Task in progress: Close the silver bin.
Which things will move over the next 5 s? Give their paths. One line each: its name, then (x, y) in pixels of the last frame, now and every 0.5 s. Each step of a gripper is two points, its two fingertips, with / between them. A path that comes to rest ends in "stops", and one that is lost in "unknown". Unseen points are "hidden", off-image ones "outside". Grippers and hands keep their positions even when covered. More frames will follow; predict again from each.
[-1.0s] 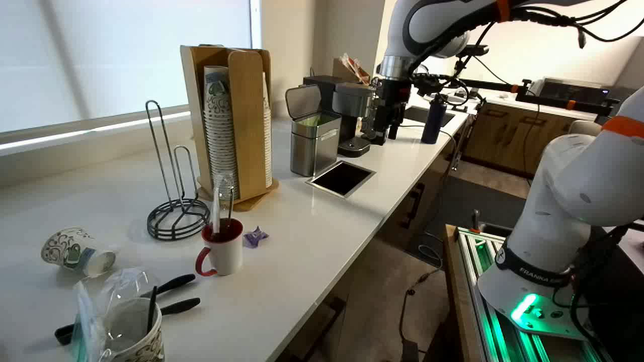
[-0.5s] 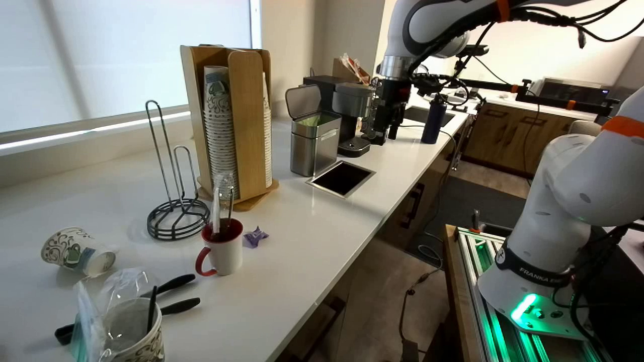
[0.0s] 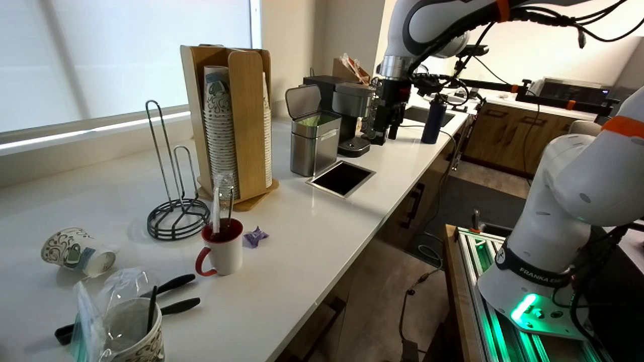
gripper: (391, 139)/(380, 145) (376, 109)/(360, 112) (366, 95)/(348, 96) (362, 92)/(343, 93) (344, 72)/(327, 74) (338, 72)/(321, 75) (321, 75)/(308, 79) (315, 70)/(302, 75) (305, 68)/(292, 73) (303, 72)/(290, 76) (302, 78)/(289, 82)

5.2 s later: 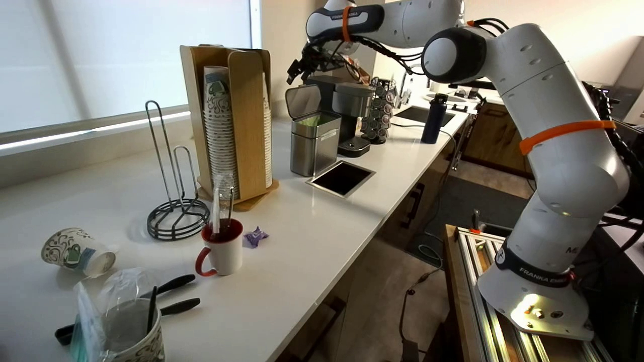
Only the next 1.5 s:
silver bin lid: (303, 101) (303, 101) (309, 109) (316, 118)
gripper: (303, 80)/(290, 83) (305, 82)/(291, 86) (309, 84)/(295, 86) (324, 89)/(312, 90)

